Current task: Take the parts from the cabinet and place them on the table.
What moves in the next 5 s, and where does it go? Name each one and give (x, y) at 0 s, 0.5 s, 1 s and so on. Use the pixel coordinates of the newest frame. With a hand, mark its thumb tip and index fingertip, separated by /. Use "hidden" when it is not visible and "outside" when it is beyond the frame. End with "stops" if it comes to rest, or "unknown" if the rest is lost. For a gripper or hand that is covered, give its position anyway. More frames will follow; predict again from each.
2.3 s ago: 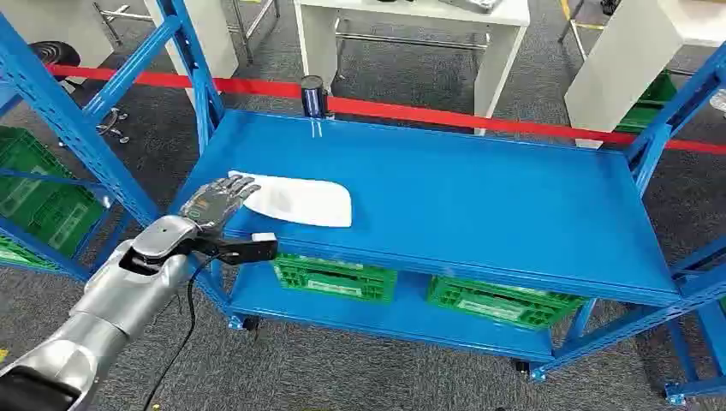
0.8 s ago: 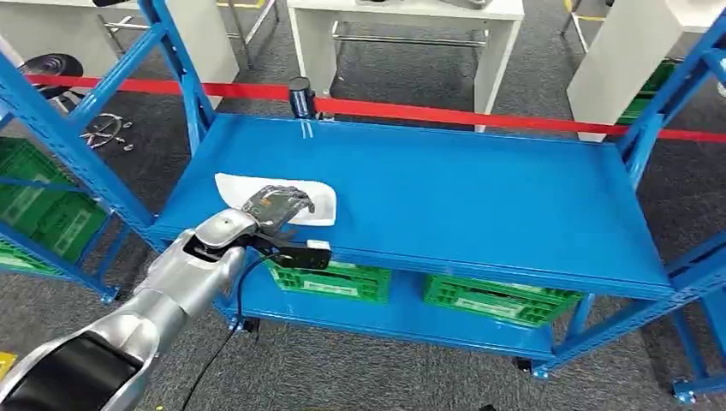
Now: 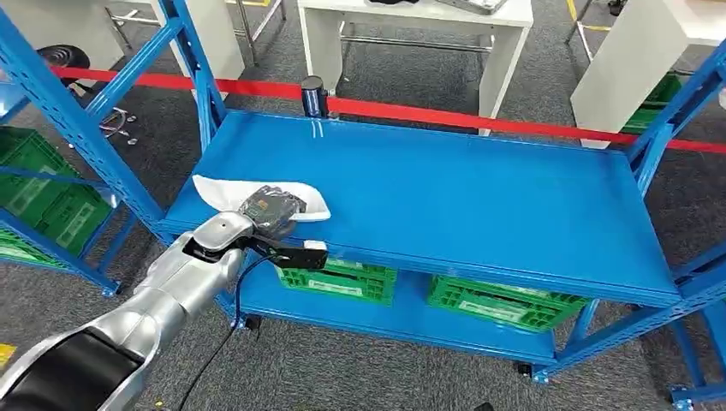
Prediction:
white plastic cover: (262, 199) (302, 185) (321, 141) (301, 260) (323, 347) (369, 374) (386, 388) (388, 393) (375, 397) stops
five-fingered robot hand: (295, 224)/(304, 210) (314, 198)/(316, 175) (278, 168)/(261, 139) (241, 279)/(233, 236) (243, 360)/(244, 313) (275, 391)/(286, 351) (288, 408)/(304, 380) (290, 409)/(306, 390) (283, 409)/(298, 402) (281, 409)/(296, 409) (284, 409)/(298, 409)

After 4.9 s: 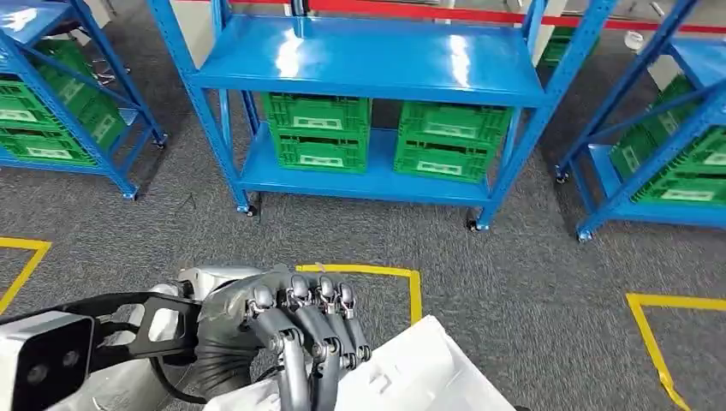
white plastic cover: (374, 396) (377, 395) (379, 393) (381, 389) (384, 384) (386, 378) (389, 373) (391, 369) stops
five-fingered robot hand: (284, 409)/(297, 409) (285, 409)/(299, 408) (285, 409)/(301, 408) (286, 409)/(303, 406) (285, 409)/(305, 403) (285, 409)/(307, 400) (286, 409)/(308, 396) (287, 409)/(310, 393) (285, 409)/(306, 384) (289, 405)/(310, 375) (293, 402)/(314, 371)

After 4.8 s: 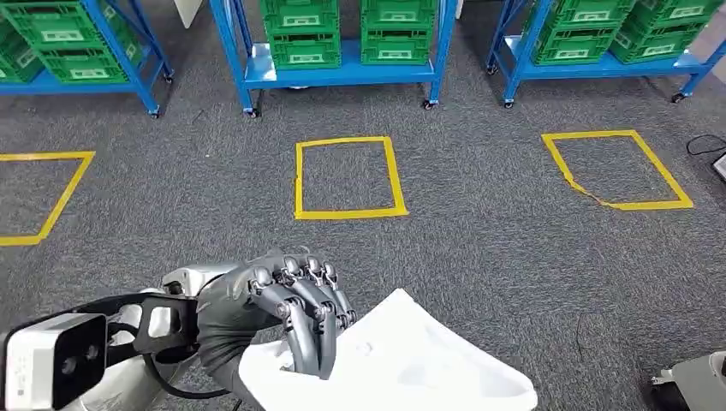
white plastic cover: (389, 366) (403, 370) (384, 381) (369, 389) (375, 386) (382, 388) (390, 385) (403, 383) (417, 381) (431, 380) (436, 379)
five-fingered robot hand: (286, 404)/(307, 374) (304, 400)/(323, 367) (289, 405)/(306, 389) (276, 409)/(290, 408) (282, 409)/(299, 406) (287, 409)/(305, 404) (292, 409)/(311, 392) (307, 399)/(326, 378) (324, 385)/(344, 364) (341, 372)/(362, 349) (349, 366)/(368, 345)

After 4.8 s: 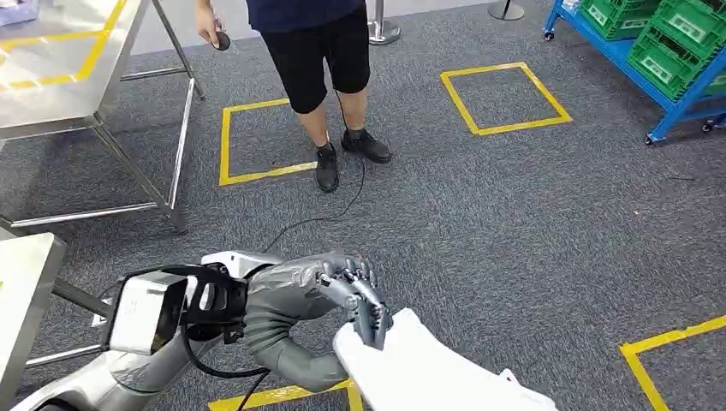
white plastic cover: (436, 379) (437, 378) (438, 376) (441, 373) (442, 372) (440, 372) (444, 375) (445, 371) (447, 367) (445, 360) (441, 351)
five-fingered robot hand: (348, 367)/(368, 345) (350, 365)/(369, 344) (354, 365)/(374, 344) (358, 365)/(378, 344) (358, 364)/(378, 342) (356, 364)/(377, 341) (360, 370)/(380, 346) (362, 366)/(383, 342) (365, 363)/(386, 338) (364, 355)/(383, 328) (359, 345)/(378, 314)

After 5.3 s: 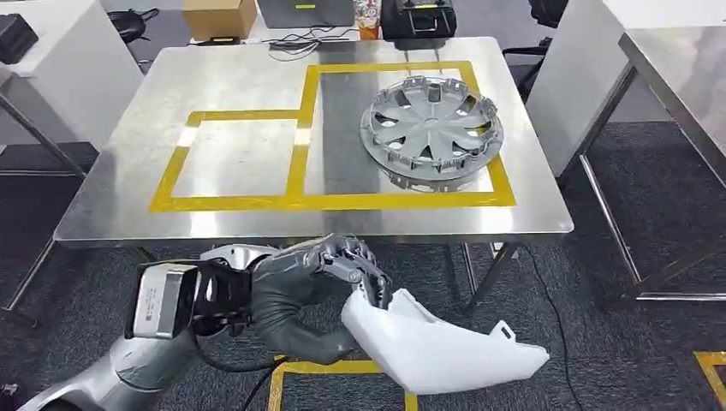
white plastic cover: (438, 345) (440, 346) (437, 344) (431, 343) (434, 343) (431, 341) (428, 290) (354, 173) (301, 176) (267, 191) (234, 207)
five-fingered robot hand: (356, 339)/(374, 305) (357, 341)/(375, 307) (354, 340)/(372, 306) (348, 336)/(363, 304) (351, 337)/(366, 305) (347, 337)/(363, 307) (370, 312)/(382, 280) (354, 210)/(362, 188) (327, 201)/(334, 181) (296, 213)/(304, 187) (265, 225)/(275, 194)

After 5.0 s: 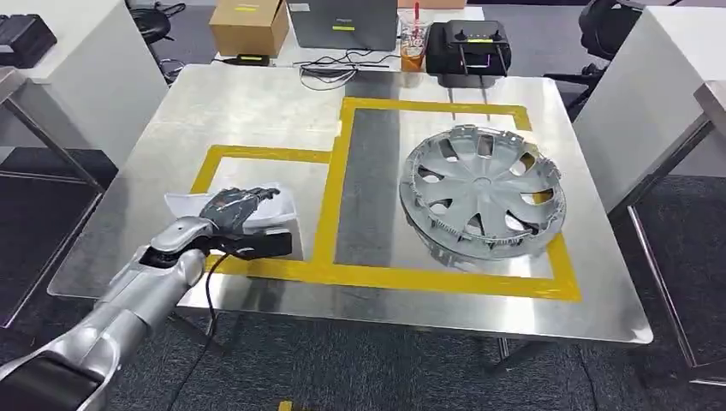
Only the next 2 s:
white plastic cover: (234, 207) (235, 208) (236, 209) (237, 194) (253, 165)
five-fingered robot hand: (265, 225)/(275, 194) (137, 237)/(177, 165) (9, 249)/(79, 136) (0, 316)/(33, 202) (0, 309)/(33, 238)

